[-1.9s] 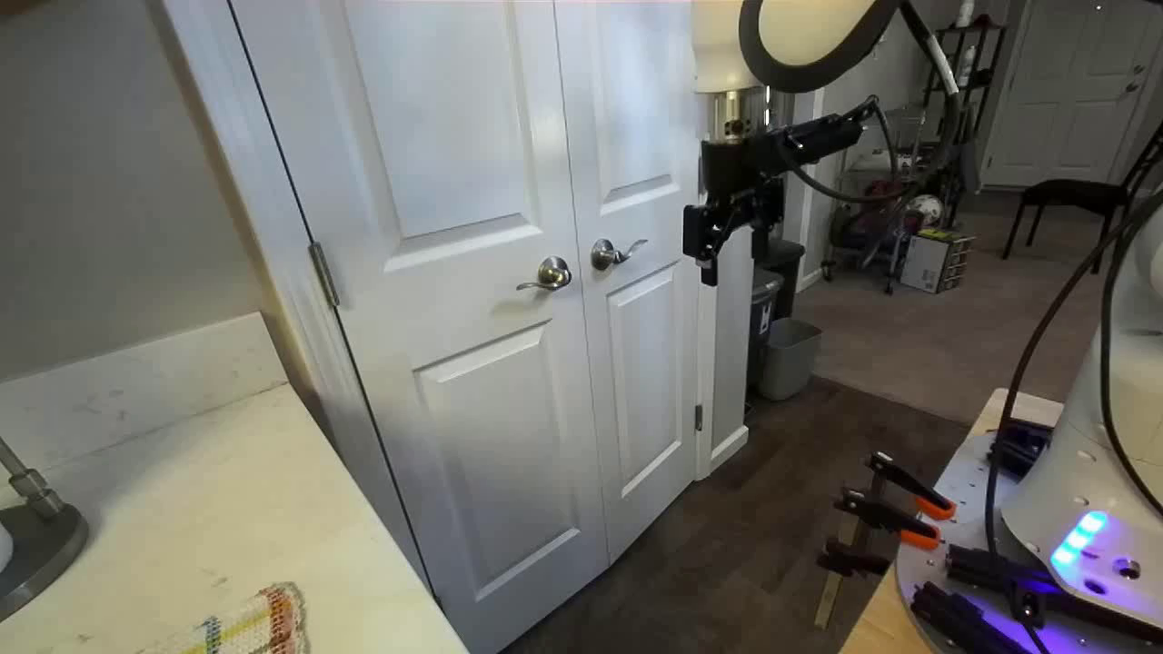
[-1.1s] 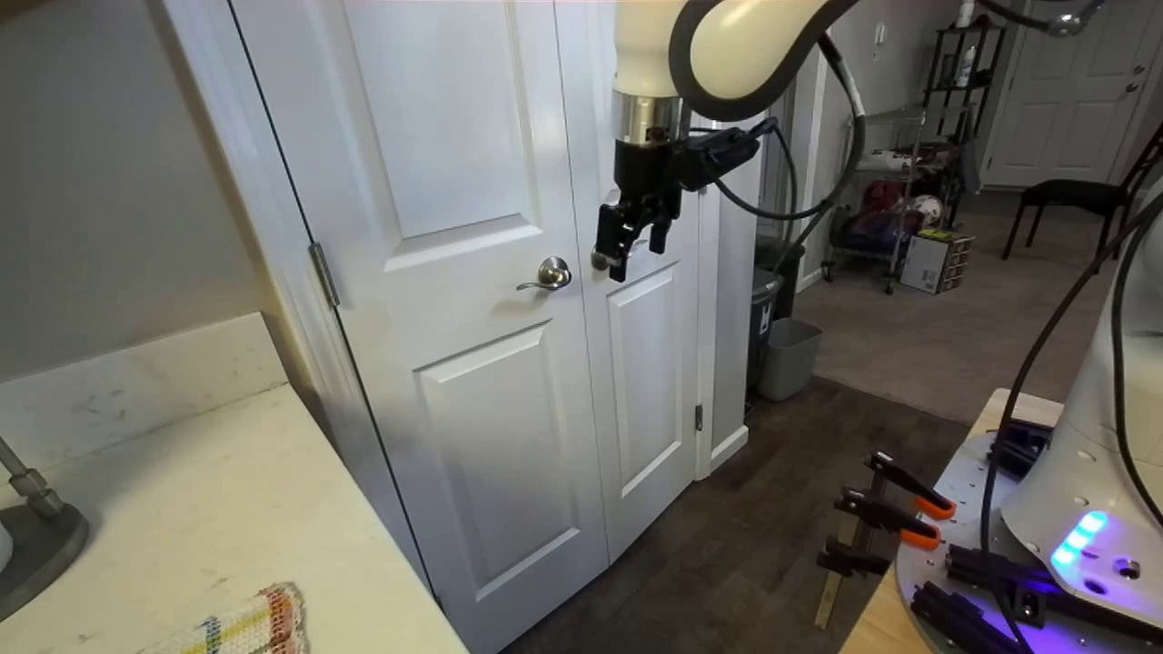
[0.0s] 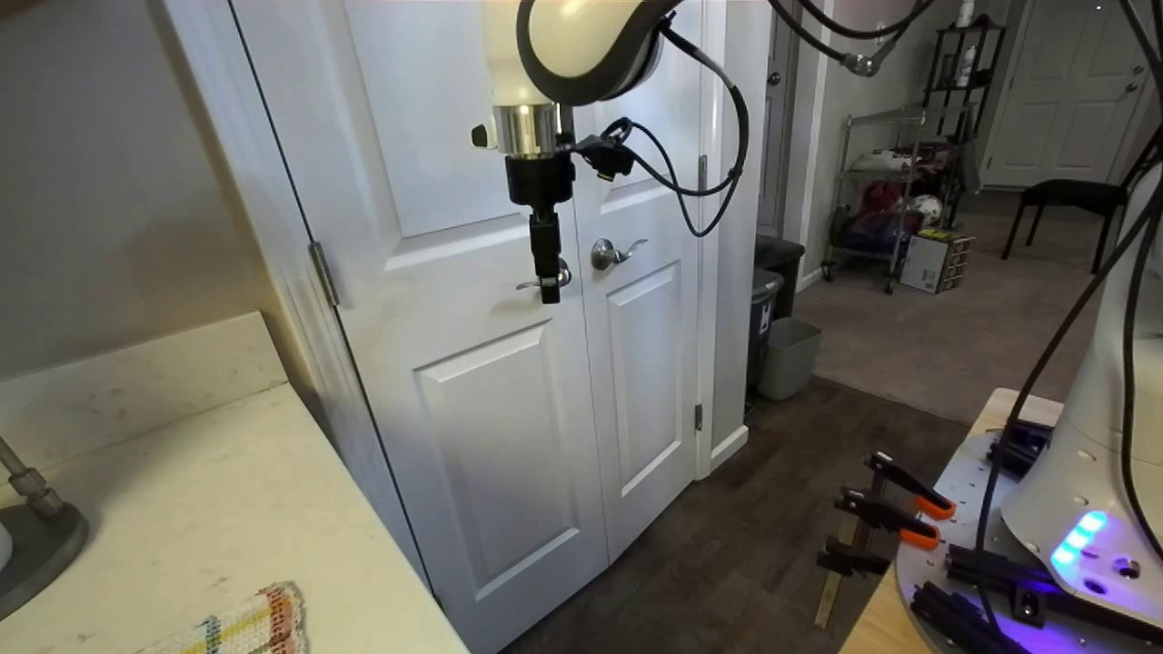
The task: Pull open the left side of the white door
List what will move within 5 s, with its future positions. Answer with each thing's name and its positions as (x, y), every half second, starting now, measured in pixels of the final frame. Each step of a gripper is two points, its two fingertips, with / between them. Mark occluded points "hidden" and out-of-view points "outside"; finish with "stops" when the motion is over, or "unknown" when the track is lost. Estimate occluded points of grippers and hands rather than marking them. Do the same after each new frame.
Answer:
gripper: (551, 275)/(551, 301) (550, 275)/(552, 301) (550, 277)/(551, 303) (544, 269)/(551, 301) (542, 264)/(559, 296) (542, 251)/(562, 283) (530, 256)/(548, 288) (526, 276)/(544, 307) (527, 283)/(545, 315) (530, 288)/(545, 318) (535, 292)/(547, 321)

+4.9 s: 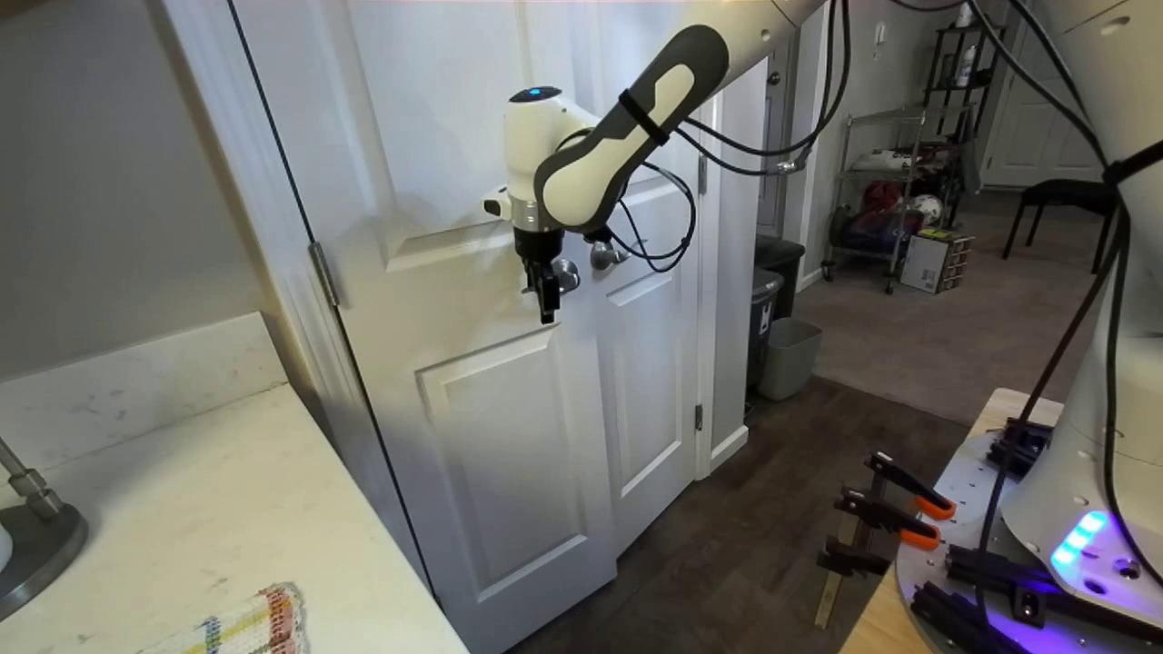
gripper: (535, 291)/(547, 321) (519, 309)/(526, 338) (485, 347)/(493, 377) (500, 343)/(508, 370) (550, 319)/(551, 343) (643, 282)/(646, 305) (698, 256)/(702, 281) (715, 210)/(714, 237) (693, 204)/(687, 231) (686, 203)/(679, 229) (645, 208)/(646, 230)

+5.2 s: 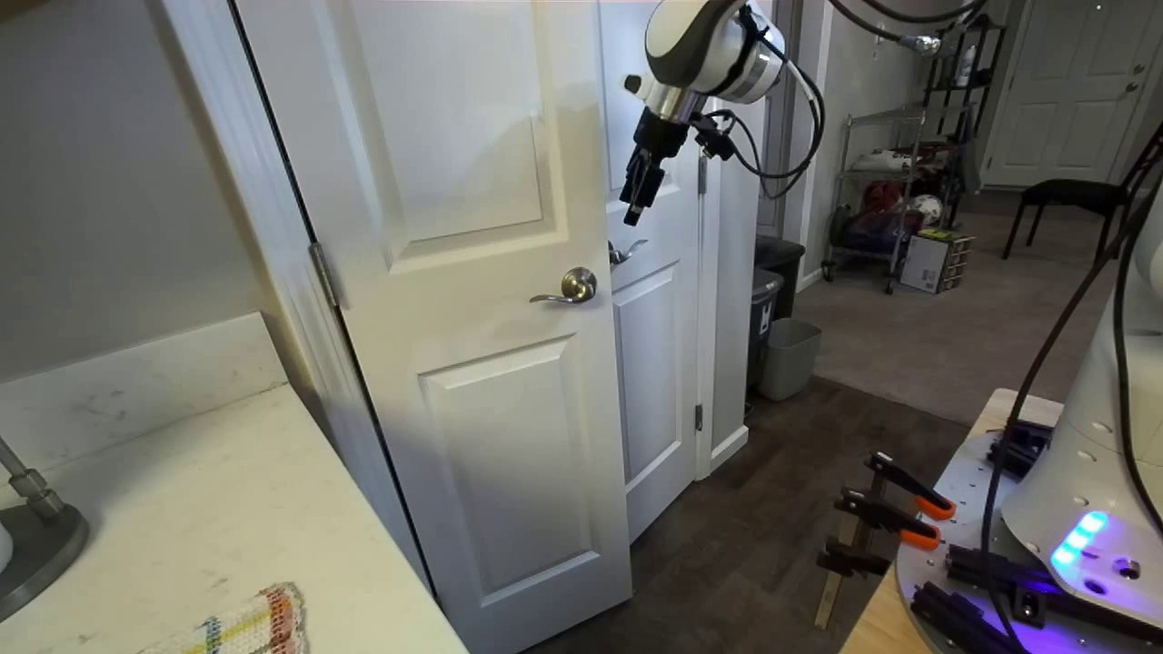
gripper: (624, 203)/(628, 223) (617, 184)/(627, 202) (622, 205)/(631, 219) (606, 202)/(614, 216) (581, 208)/(589, 219) (581, 213)/(590, 223) (601, 229)/(613, 239) (620, 233)/(634, 244) (625, 225)/(637, 238) (612, 208)/(621, 226) (595, 211)/(601, 225)

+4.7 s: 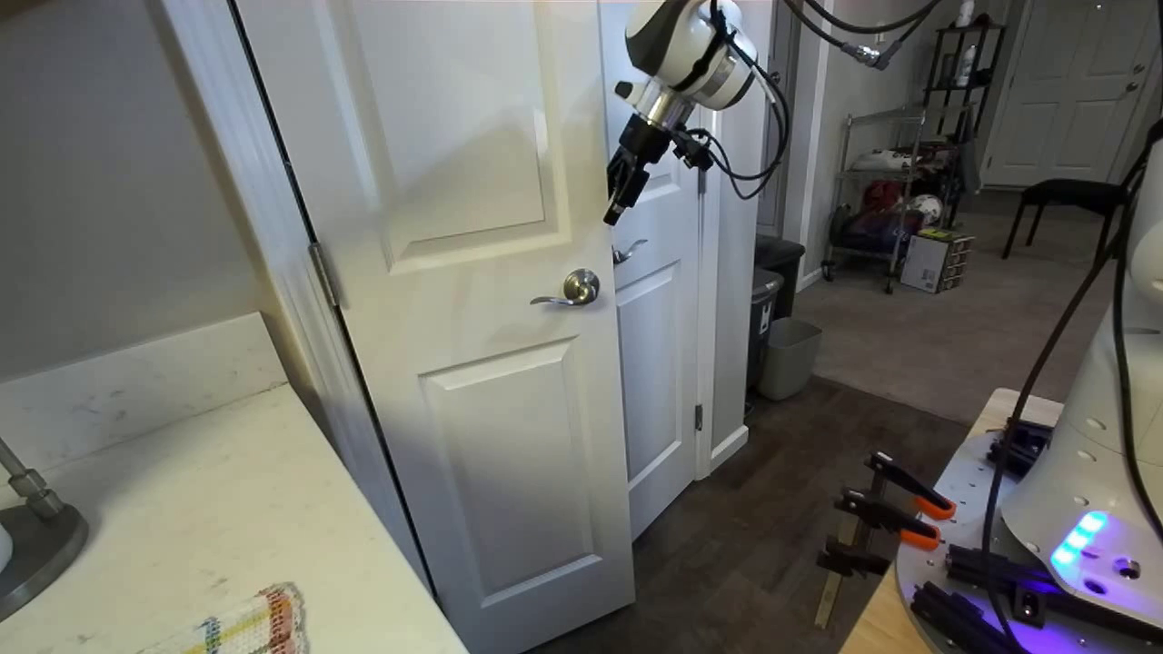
gripper: (601, 206)/(608, 223) (595, 215)/(599, 227) (599, 220)/(600, 227) (604, 226)/(603, 230) (610, 232)/(609, 232) (622, 257)/(623, 256) (630, 268)/(632, 267) (634, 276)/(634, 278) (642, 279)/(628, 287) (646, 287)/(626, 294) (642, 292)/(619, 296)

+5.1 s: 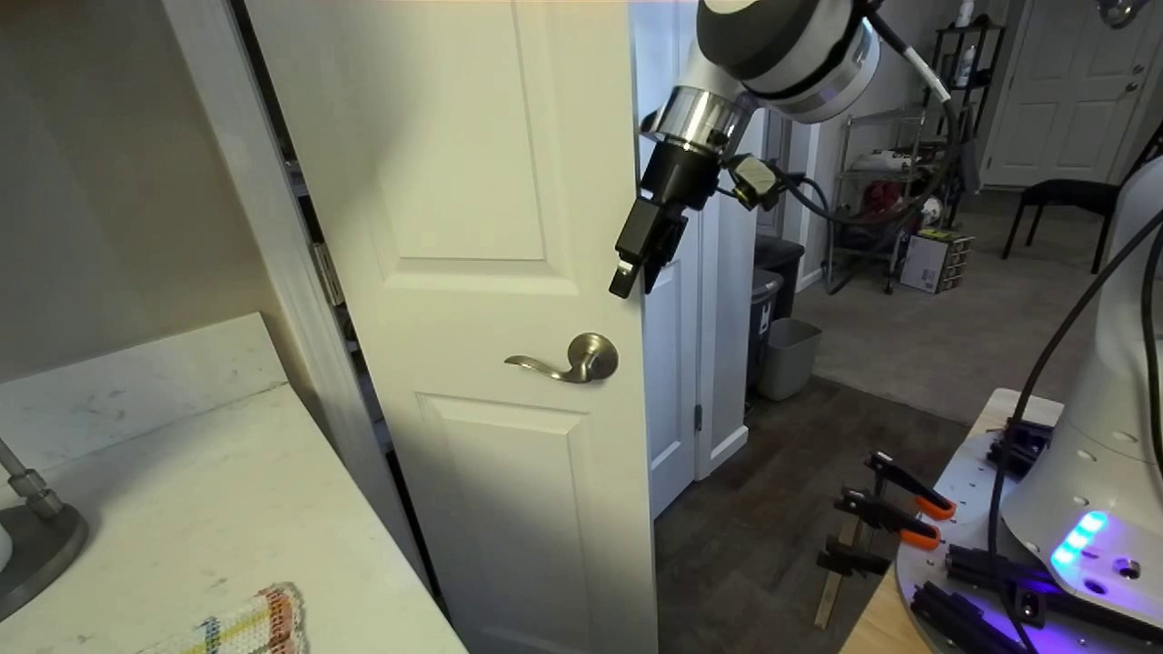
gripper: (641, 293)/(618, 296) (655, 287)/(629, 288) (724, 269)/(697, 275) (703, 224)/(675, 231) (635, 234)/(607, 237) (593, 236)/(571, 235) (577, 249)/(562, 244) (566, 252)/(557, 239) (578, 249)/(569, 233) (656, 230)/(644, 226) (667, 223)/(655, 219)

